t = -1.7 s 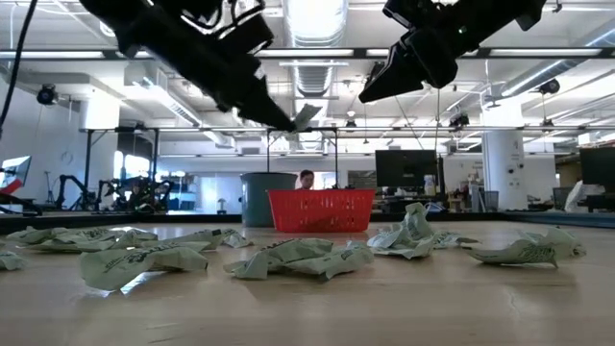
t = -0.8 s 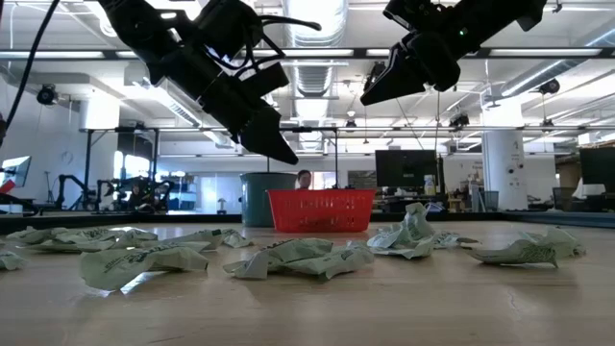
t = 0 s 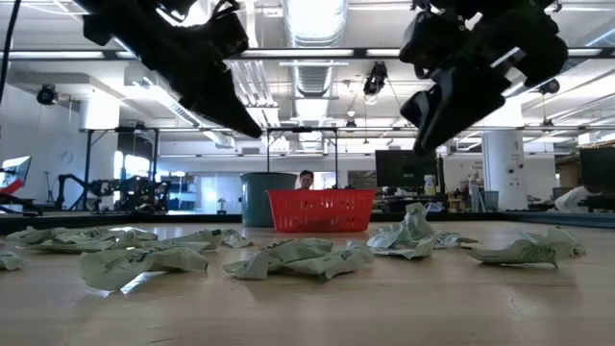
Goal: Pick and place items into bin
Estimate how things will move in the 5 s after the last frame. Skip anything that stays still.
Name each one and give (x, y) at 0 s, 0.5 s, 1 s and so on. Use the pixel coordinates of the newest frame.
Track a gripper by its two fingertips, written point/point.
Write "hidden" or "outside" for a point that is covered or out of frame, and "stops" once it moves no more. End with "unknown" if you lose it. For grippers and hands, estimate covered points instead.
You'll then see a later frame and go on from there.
crumpled paper scrap: (416, 223) (416, 223) (416, 224) (411, 228) (406, 229) (405, 224) (398, 198) (389, 172) (395, 205) (398, 229) (393, 217)
crumpled paper scrap: (394, 234) (394, 234) (393, 234) (389, 234) (386, 235) (385, 233) (376, 214) (364, 187) (373, 211) (381, 231) (382, 230)
robot's left gripper: (256, 135)/(257, 135) (247, 147)/(247, 148) stops
robot's right gripper: (427, 151)/(420, 155) (437, 203)/(428, 199) (438, 238)/(422, 227) (428, 232)/(413, 221) (413, 236)/(398, 225) (412, 235)/(403, 229) (401, 193)/(400, 192) (400, 182)/(399, 181) (406, 209)/(403, 206) (414, 234)/(408, 230) (409, 233)/(407, 232)

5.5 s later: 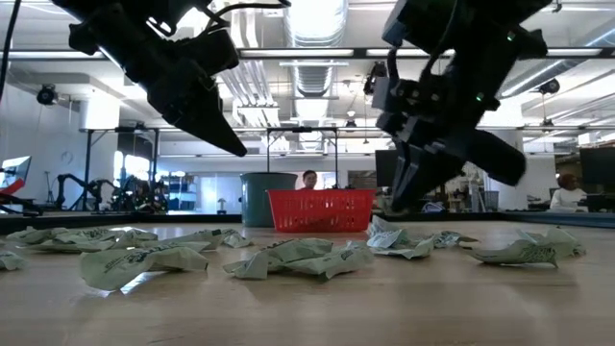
crumpled paper scrap: (388, 205) (333, 161) hidden hidden hidden hidden hidden hidden hidden hidden hidden
crumpled paper scrap: (234, 239) (234, 239) (234, 239) (234, 239) (234, 239) (235, 239) (237, 239) (239, 240) (240, 238) (237, 226) (272, 171)
robot's left gripper: (243, 152)/(243, 152) (242, 152)/(242, 153) (242, 152)/(242, 153) (234, 161)/(231, 161) (222, 192)/(211, 189) (232, 235)/(221, 238) (237, 229)/(228, 232) (245, 232)/(237, 236) (241, 239)/(234, 242) (231, 233)/(230, 234) (263, 159)/(263, 160)
robot's right gripper: (394, 207)/(394, 206) (340, 164)/(340, 164) (338, 175)/(338, 175) (332, 166)/(332, 164) (323, 152)/(320, 152) (318, 135)/(316, 135) (320, 136)/(318, 136) (320, 136)/(318, 136) (320, 135)/(318, 135) (320, 135)/(318, 135) (360, 158)/(357, 159)

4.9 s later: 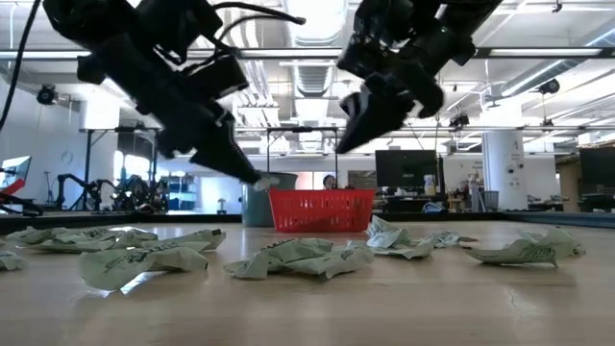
crumpled paper scrap: (382, 229) (382, 229) (382, 229) (382, 229) (382, 229) (382, 229) (382, 229) (382, 228) (372, 212) (343, 156) (338, 160)
crumpled paper scrap: (265, 182) (299, 131) (304, 159) hidden hidden hidden hidden hidden hidden hidden hidden
robot's left gripper: (257, 175)/(257, 175) (288, 131)/(288, 131) (295, 157)/(295, 157) (297, 156)/(299, 158) (290, 131)/(295, 137) (267, 106)/(271, 110) (262, 107)/(266, 111) (260, 112)/(263, 117) stops
robot's right gripper: (343, 151)/(340, 152) (401, 182)/(397, 183) (430, 194)/(426, 196) (437, 194)/(433, 196) (389, 181)/(386, 183) (379, 171)/(372, 176) (382, 221)/(372, 221) (383, 235)/(377, 232) (377, 228)/(377, 228) (334, 154)/(334, 154) (337, 163)/(337, 163)

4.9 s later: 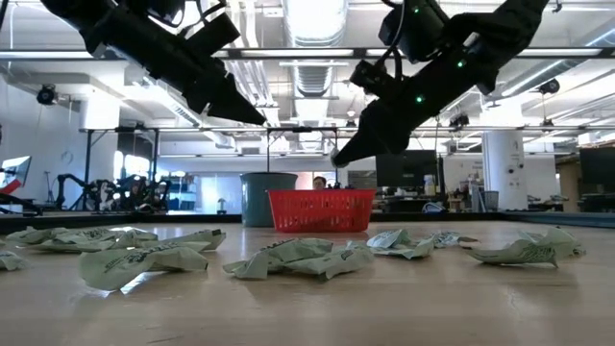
crumpled paper scrap: (337, 158) (339, 170) hidden hidden hidden hidden hidden hidden hidden hidden hidden
crumpled paper scrap: (37, 235) (37, 235) (37, 235) (37, 235) (37, 235) (38, 236) (39, 236) (54, 232) (109, 199) (254, 105) (295, 146)
robot's left gripper: (258, 115)/(262, 119) (258, 115)/(261, 119) (230, 155)/(227, 159) (169, 191)/(162, 189) (91, 203)/(79, 201) (67, 211)/(48, 211) (62, 235)/(40, 241) (61, 233)/(57, 234) (122, 196)/(122, 196) (261, 106)/(261, 107) (298, 148)/(299, 148)
robot's right gripper: (336, 162)/(336, 162) (337, 164)/(338, 164) (339, 165)/(339, 163) (342, 163)/(339, 163) (341, 162)/(338, 161) (340, 161)/(338, 161) (340, 161)/(338, 161) (340, 161)/(338, 160) (340, 161)/(338, 160) (340, 161)/(338, 161) (348, 170)/(346, 170)

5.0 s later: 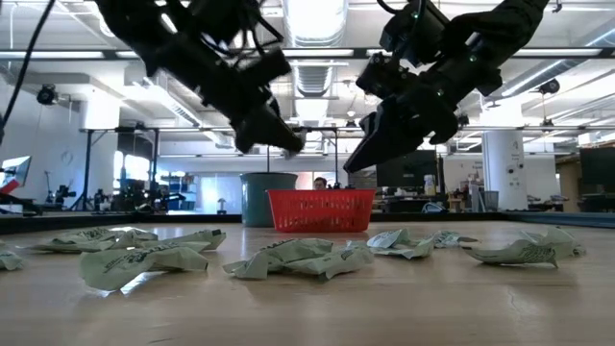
crumpled paper scrap: (450, 240) (450, 240) (450, 240) (450, 240) (450, 240) (450, 240) (448, 240) (437, 237) (414, 219) (364, 172) (339, 157)
robot's left gripper: (298, 148)/(299, 148) (308, 165)/(308, 165) (309, 154)/(312, 161) (297, 160)/(301, 165) (279, 132)/(279, 135) (259, 126)/(257, 129) (259, 125)/(256, 128) (258, 126)/(256, 129) (257, 128)/(254, 132) stops
robot's right gripper: (348, 170)/(346, 170) (366, 183)/(363, 184) (367, 184)/(364, 185) (366, 183)/(364, 184) (414, 190)/(407, 193) (451, 216)/(440, 216) (461, 231)/(441, 231) (455, 248)/(441, 245) (443, 241)/(443, 241) (364, 170)/(364, 170) (350, 164)/(350, 164)

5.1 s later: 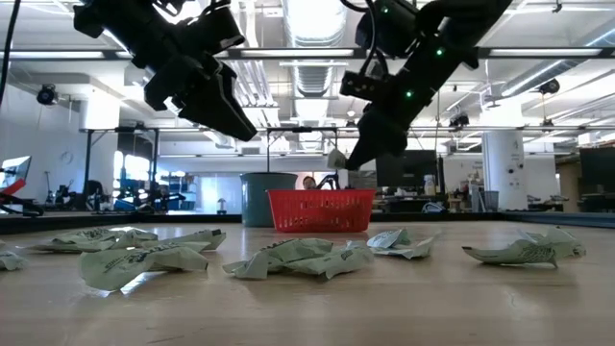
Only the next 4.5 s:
crumpled paper scrap: (191, 240) (191, 240) (191, 240) (191, 240) (191, 240) (191, 240) (186, 237) (183, 236) (224, 174) (258, 117)
robot's left gripper: (253, 132)/(249, 137) (251, 134)/(248, 139) (249, 136)/(246, 140) (238, 141)/(232, 141) (219, 149)/(207, 146) (203, 230)/(190, 237) (201, 241)/(188, 248) (197, 239)/(196, 239) (252, 164)/(252, 164) (281, 132)/(281, 132)
robot's right gripper: (349, 168)/(349, 168) (347, 168)/(347, 167) (344, 170)/(346, 166) (334, 161)/(331, 161) (343, 162)/(337, 162) stops

